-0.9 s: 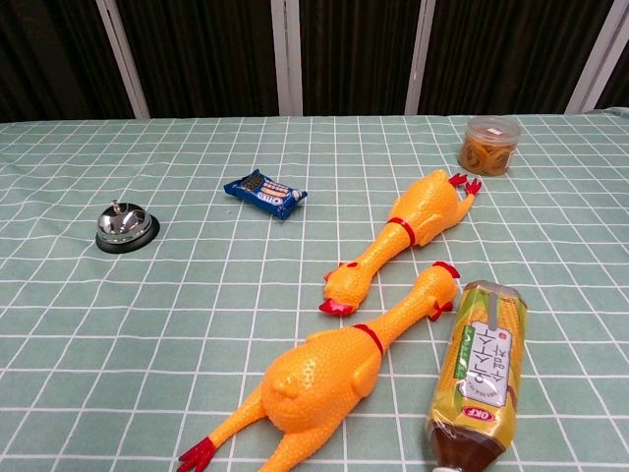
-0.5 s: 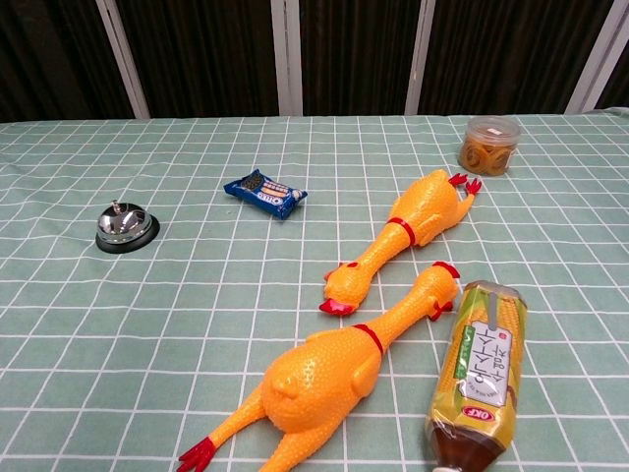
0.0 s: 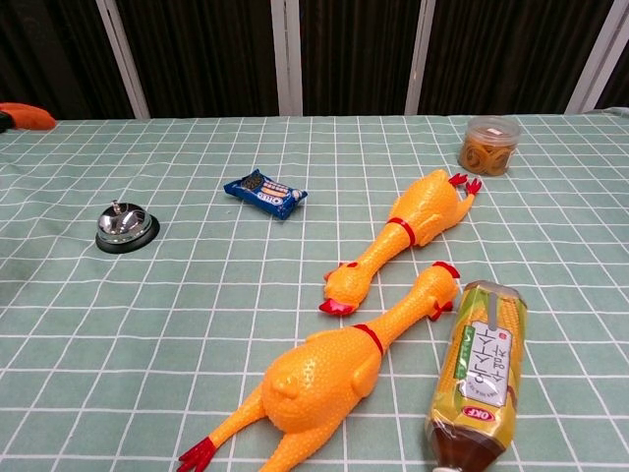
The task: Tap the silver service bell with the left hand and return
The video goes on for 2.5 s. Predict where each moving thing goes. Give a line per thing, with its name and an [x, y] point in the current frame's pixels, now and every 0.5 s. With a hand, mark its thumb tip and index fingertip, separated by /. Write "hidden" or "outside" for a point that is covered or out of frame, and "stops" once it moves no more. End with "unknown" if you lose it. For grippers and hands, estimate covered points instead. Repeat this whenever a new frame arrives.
left robot hand with orange fingertips: [0, 172]/[54, 124] [86, 216]/[132, 175] [90, 240]/[136, 196] [86, 226]/[132, 187] outside outside

